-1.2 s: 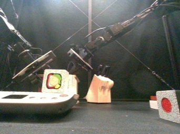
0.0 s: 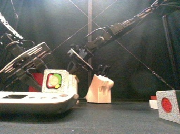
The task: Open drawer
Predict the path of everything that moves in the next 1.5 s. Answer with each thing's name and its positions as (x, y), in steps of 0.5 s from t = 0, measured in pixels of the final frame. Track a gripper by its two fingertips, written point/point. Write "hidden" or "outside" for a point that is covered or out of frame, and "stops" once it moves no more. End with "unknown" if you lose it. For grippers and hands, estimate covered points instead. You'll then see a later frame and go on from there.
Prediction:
left gripper: (44, 92)/(53, 84) (43, 92)/(53, 81) (42, 93)/(55, 76) (40, 87)/(54, 69)

